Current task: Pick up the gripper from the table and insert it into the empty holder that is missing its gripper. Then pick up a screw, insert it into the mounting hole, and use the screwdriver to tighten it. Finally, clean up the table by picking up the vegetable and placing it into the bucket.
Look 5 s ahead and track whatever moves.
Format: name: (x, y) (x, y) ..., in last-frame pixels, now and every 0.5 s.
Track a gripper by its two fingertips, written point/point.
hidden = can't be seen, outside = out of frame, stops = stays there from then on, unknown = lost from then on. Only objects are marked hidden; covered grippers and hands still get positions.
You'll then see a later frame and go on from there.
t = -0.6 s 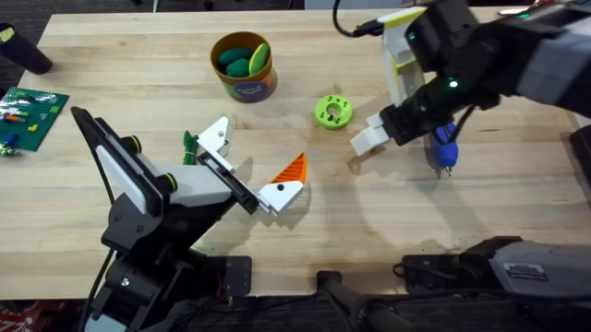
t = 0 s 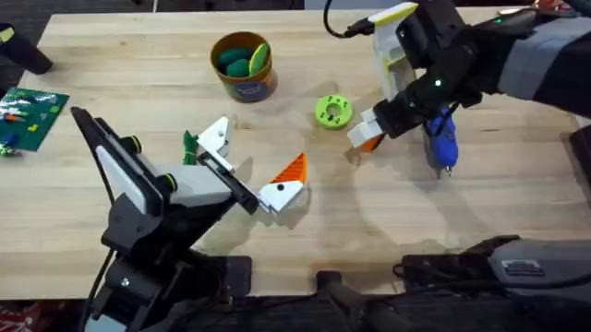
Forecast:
orange gripper finger piece: hidden hidden (356, 142) (334, 139) (297, 133) (286, 135) (281, 139) (276, 142) (267, 145) (257, 148) (249, 148)
left gripper: (226, 117)/(305, 152) (226, 117)/(305, 152) (226, 117)/(305, 152) (236, 121)/(311, 164) (252, 127)/(320, 183) (256, 128)/(323, 188) (256, 129)/(323, 188) (257, 129)/(323, 189) (254, 128)/(321, 186) (250, 126)/(319, 181) (246, 125)/(316, 176)
right gripper: (357, 145)/(368, 150) (357, 146)/(365, 150) (356, 147)/(362, 150) (333, 147)/(338, 150) (295, 147)/(299, 150) (284, 149)/(287, 152) (279, 152)/(283, 155) (275, 154)/(279, 158) (266, 157)/(270, 161) (255, 160)/(259, 163) (246, 161)/(251, 164)

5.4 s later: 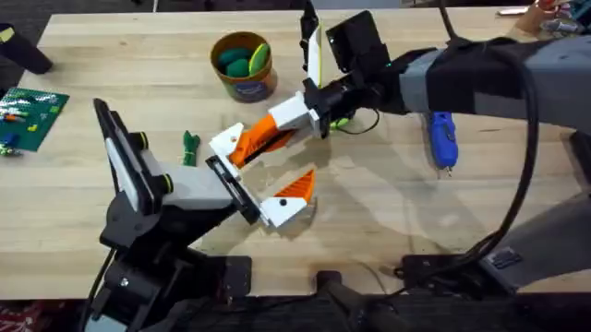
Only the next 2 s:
right gripper: (242, 160)/(247, 162) (239, 157)/(244, 160) (237, 155)/(242, 157) (235, 153)/(249, 154) (235, 152)/(265, 150)

